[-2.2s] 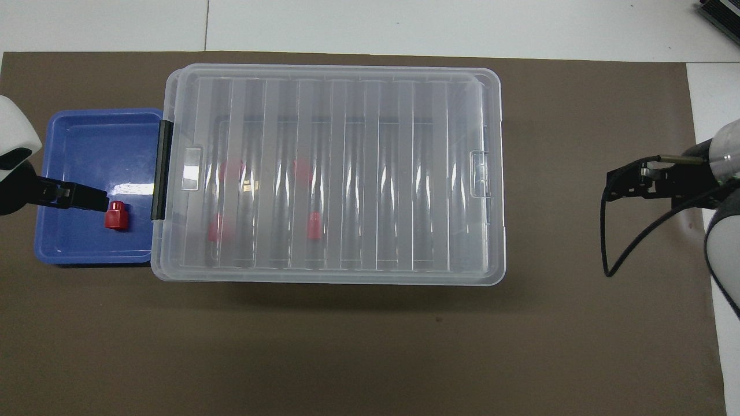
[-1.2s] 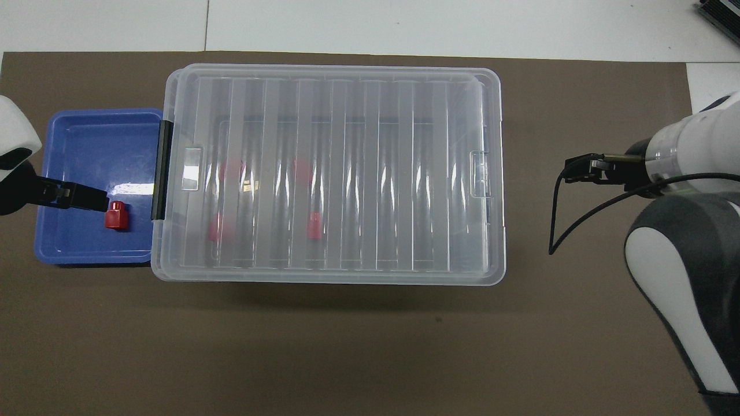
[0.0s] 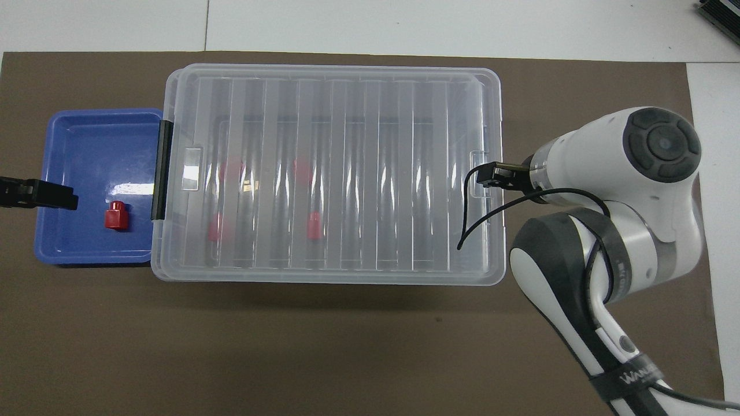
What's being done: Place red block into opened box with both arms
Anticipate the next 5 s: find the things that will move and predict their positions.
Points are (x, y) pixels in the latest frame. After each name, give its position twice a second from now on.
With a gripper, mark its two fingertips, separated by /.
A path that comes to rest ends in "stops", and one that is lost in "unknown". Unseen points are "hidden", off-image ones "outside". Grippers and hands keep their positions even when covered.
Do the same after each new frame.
clear plastic lid: (335, 173) (340, 173) (375, 173) (420, 173) (442, 174) (461, 174) stops
red block: (117, 215) (117, 215) (117, 215) (117, 215) (117, 215) (117, 214) (112, 208) (80, 186) (109, 173) (219, 165) (242, 170)
robot's left gripper: (72, 201)/(10, 200) (54, 212)/outside (99, 183)/(47, 185) (103, 207)/(58, 212) (125, 215)/(83, 222) (135, 222)/(96, 227) (124, 224)/(110, 225) (57, 191)/(39, 197) (201, 162)/(186, 175) (258, 177)/(244, 186) (247, 182)/(232, 188)
robot's right gripper: (537, 192)/(489, 183) (540, 201)/(492, 194) (577, 196)/(529, 194) (624, 190)/(575, 192) (646, 189)/(598, 194) (664, 190)/(617, 196) (669, 190)/(620, 196) (647, 195)/(591, 192) (664, 183)/(603, 175) stops

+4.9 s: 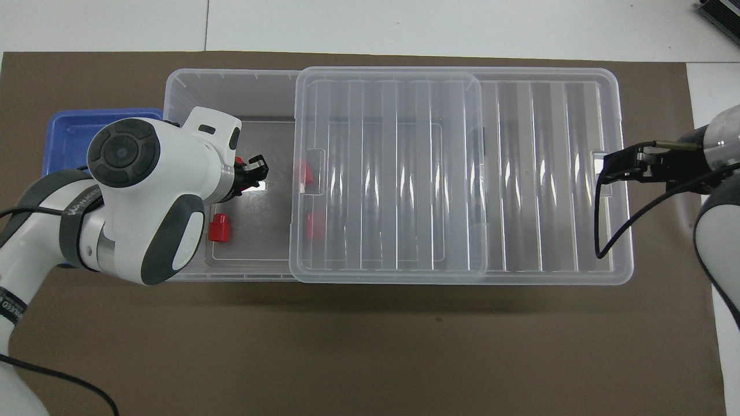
clear plastic lid: (459, 174) (459, 174) (459, 174) (459, 174) (459, 174) (459, 174) (459, 174) (459, 174) (443, 174) (399, 174) (363, 174)
red block: (242, 170) hidden hidden hidden hidden hidden (260, 194) stops
robot's left gripper: (252, 180)/(237, 188) (258, 188)/(244, 193) (262, 200)/(248, 204) (264, 201)/(250, 206) (270, 202)/(256, 206) (278, 200)/(250, 209) (264, 184)/(223, 199) (195, 165)/(144, 185) (49, 197)/outside (43, 212)/outside (64, 211)/outside
robot's right gripper: (667, 187)/(606, 178) (667, 187)/(606, 178) (675, 187)/(614, 177) (677, 187)/(617, 177) (686, 184)/(633, 176) (672, 176)/(665, 176) (658, 180)/(658, 180) (643, 191)/(643, 191) (606, 196)/(605, 196) (562, 198)/(562, 198) (532, 206)/(532, 206)

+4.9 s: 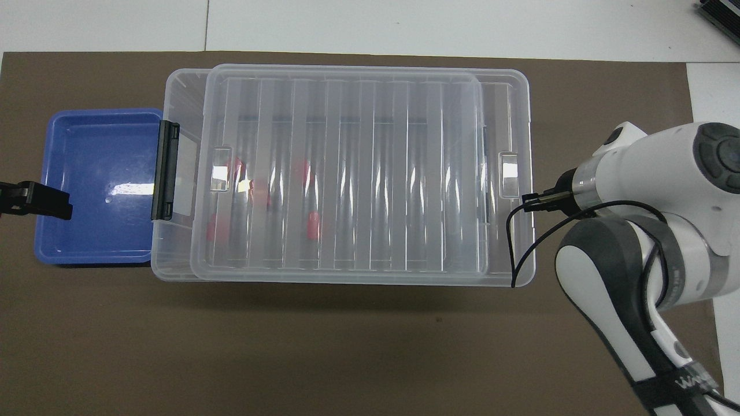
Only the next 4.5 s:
clear plastic lid: (365, 174) (348, 174) (344, 174) (336, 173) stops
robot's left gripper: (64, 211)/outside (71, 208)/(6, 207) (108, 204)/(43, 199) (95, 203)/(30, 199) (83, 202)/(17, 200) stops
robot's right gripper: (536, 205)/(535, 205) (518, 209)/(518, 210) (511, 210)/(511, 210) (512, 206)/(511, 206) (565, 194)/(562, 195) (646, 183)/(596, 181) (664, 188)/(601, 186) stops

